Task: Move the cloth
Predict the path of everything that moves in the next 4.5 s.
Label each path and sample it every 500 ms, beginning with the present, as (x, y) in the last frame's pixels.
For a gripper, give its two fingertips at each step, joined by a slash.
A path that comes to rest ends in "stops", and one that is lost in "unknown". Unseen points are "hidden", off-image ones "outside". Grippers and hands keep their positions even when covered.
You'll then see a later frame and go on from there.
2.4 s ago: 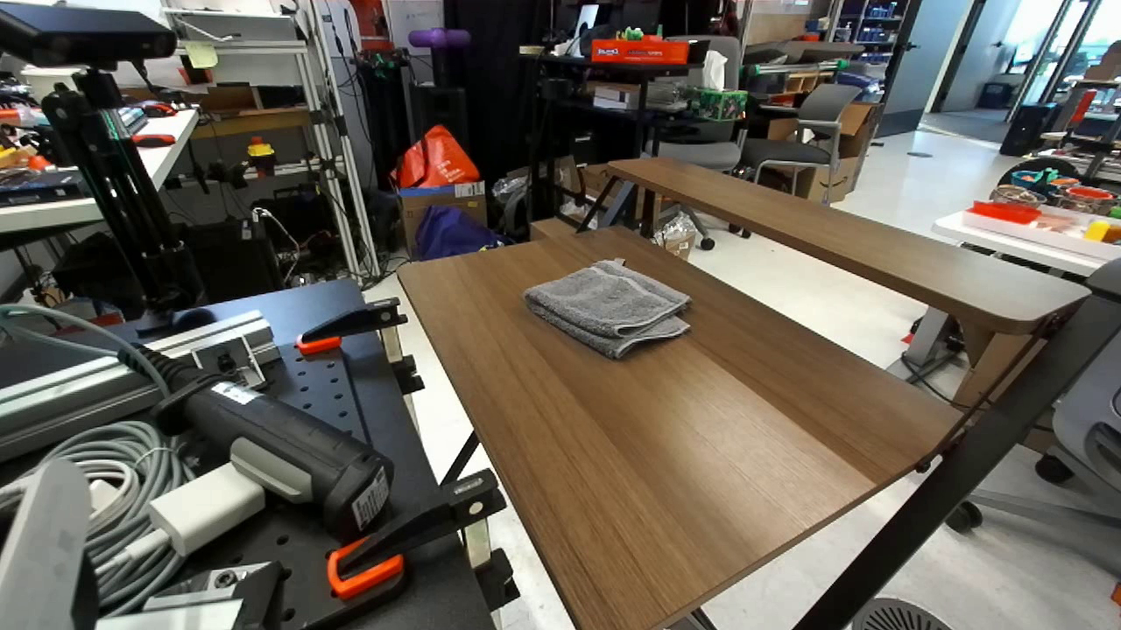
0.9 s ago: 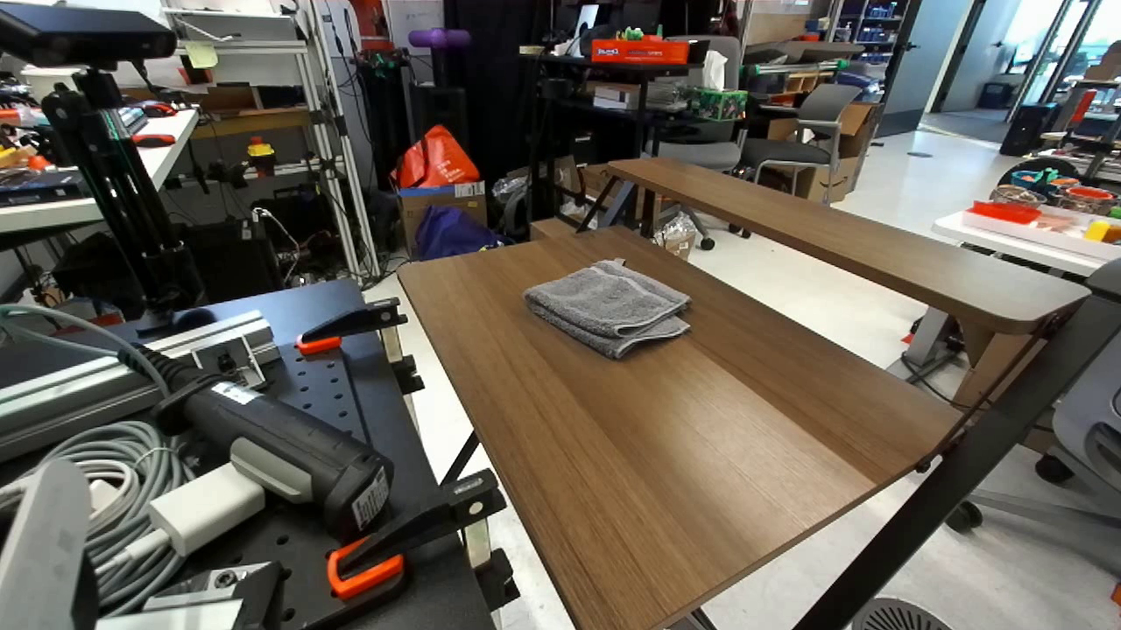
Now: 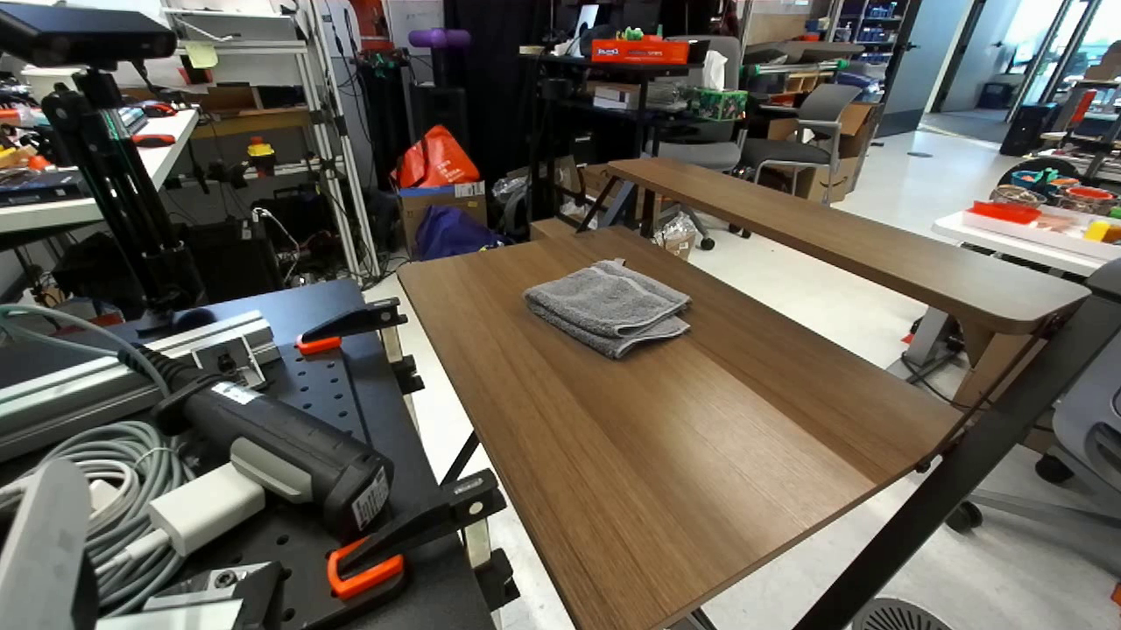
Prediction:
folded gray cloth: (608, 308) (608, 308) (608, 308) (608, 308) (608, 308) (608, 308) (612, 312) (647, 338) (686, 373) (716, 406)
gripper: outside outside (508, 71)/(456, 74) (572, 164)/(522, 149) (606, 233)/(562, 211) (613, 281)/(573, 257) (606, 320)/(568, 293) (630, 339)/(591, 310) (671, 402)/(636, 356) (688, 434)/(657, 376)

